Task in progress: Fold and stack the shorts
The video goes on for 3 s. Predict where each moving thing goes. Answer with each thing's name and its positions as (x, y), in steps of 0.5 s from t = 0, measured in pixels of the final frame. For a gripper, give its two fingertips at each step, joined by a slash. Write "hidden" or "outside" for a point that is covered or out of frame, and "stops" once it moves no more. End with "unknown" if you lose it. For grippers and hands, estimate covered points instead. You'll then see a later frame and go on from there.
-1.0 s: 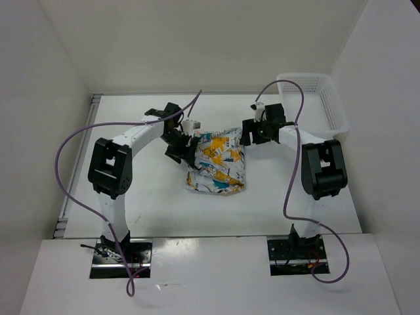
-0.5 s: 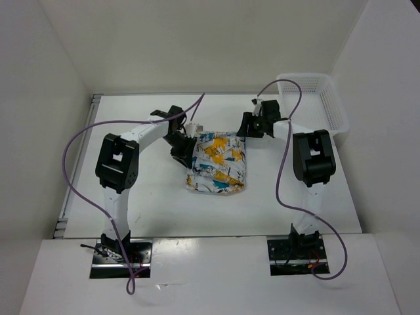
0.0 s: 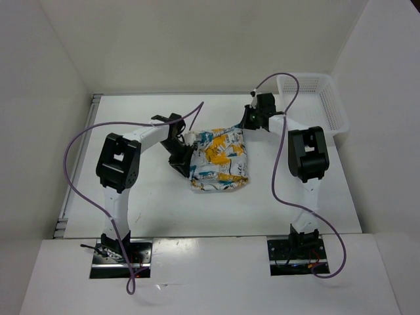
robot's left gripper: (188, 177)/(189, 177) (183, 171)/(193, 172) (193, 141)/(200, 143) (192, 144)/(196, 146) (188, 141)/(202, 146) (126, 97)/(145, 99) (100, 135)/(120, 132)
robot's right gripper: (239, 126)/(239, 126) (233, 124)/(244, 123) (226, 152)/(227, 152) (234, 181)/(234, 181) (232, 164)/(233, 163) (275, 134)/(296, 122) (299, 141)/(323, 139)

